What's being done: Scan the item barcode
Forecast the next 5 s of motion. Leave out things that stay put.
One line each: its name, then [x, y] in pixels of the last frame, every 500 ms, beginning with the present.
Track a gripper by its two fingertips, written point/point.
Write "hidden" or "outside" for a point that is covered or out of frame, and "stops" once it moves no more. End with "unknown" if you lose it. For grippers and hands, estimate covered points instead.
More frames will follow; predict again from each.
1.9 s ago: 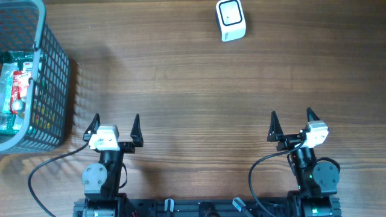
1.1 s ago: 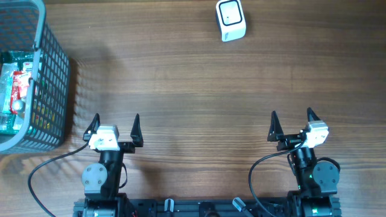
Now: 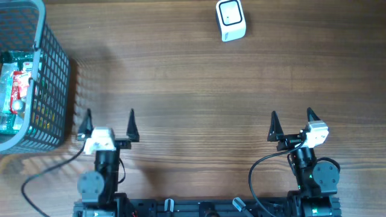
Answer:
robot's left gripper: [92, 109]/[126, 108] [28, 59]/[83, 60] [40, 19]/[82, 15] outside/[12, 54] [17, 85]/[43, 73] [36, 91]/[50, 85] outside/[8, 48] [59, 18]/[77, 15] [192, 70]/[205, 68] [225, 97]/[237, 95] [223, 100]/[250, 101]

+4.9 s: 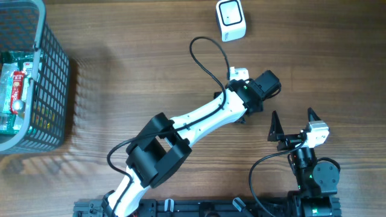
small red and white pack: hidden hidden hidden hidden hidden [246, 108] hidden hidden [203, 107] stops
robot's left gripper: [222, 102]/[250, 101] [232, 99]/[248, 100] [232, 103]/[261, 105] [234, 98]/[253, 99] [236, 102]/[254, 103] [238, 105]/[252, 105] [233, 100]/[243, 100] [199, 98]/[206, 97] [187, 93]/[205, 90] [193, 108]/[200, 106] [201, 112]/[201, 112]

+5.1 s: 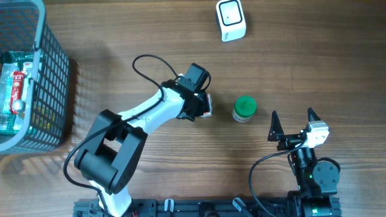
small red and white pack: [204, 106] hidden [176, 99] [176, 101] [175, 104] [174, 106] hidden [161, 111] [162, 109] [161, 114] [171, 116]
robot's left gripper: [200, 111]/[200, 111] [185, 97]/[185, 97] [172, 104]/[172, 104] [174, 105]/[178, 106] [175, 90]/[178, 90] [163, 110]/[171, 106] [160, 102]/[160, 102] [160, 109]/[160, 109] [164, 106]/[176, 112] [155, 110]/[175, 110] [159, 114]/[168, 113]

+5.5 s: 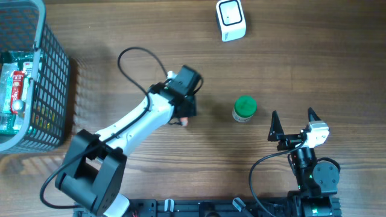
small red and white pack: [183, 116] hidden hidden hidden hidden hidden [214, 93] [219, 96] stops
robot's left gripper: [179, 110]/[182, 109] [200, 99]/[207, 99] [209, 107]/[214, 109] [192, 102]/[197, 104] [193, 104]/[200, 106] [193, 103]/[193, 103] [208, 87]/[208, 87] [213, 99]/[213, 99] [27, 30]/[60, 10] outside/[12, 77] outside/[28, 89]

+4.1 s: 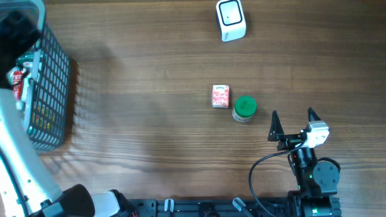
yellow bottle with silver cap: [30, 115] [30, 115] [30, 115] [30, 115] [30, 115] [30, 110] [40, 106] [42, 105] [43, 101] [45, 99] [47, 97]
robot's left gripper: outside/[30, 21] outside/[17, 80] outside/[32, 95] [20, 109]/[41, 104] [24, 106]/[35, 104] outside outside/[14, 74] [16, 110]/[31, 87] [45, 112]/[52, 96] [45, 101]/[46, 94] [49, 106]/[51, 96]

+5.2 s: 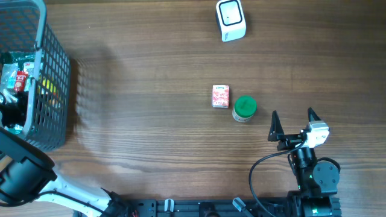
yellow bottle with silver cap: [48, 93] [47, 98] [47, 102] [28, 84] [26, 50] [103, 60] [178, 99] [188, 110] stops
robot's left gripper: [51, 110]/[54, 99] [34, 96]/[54, 82] [44, 99]/[62, 91] [36, 88]/[51, 82] outside [119, 49]/[136, 49] [177, 94]/[191, 97] [174, 110]/[200, 113] outside outside/[5, 61] [11, 96]/[41, 90]

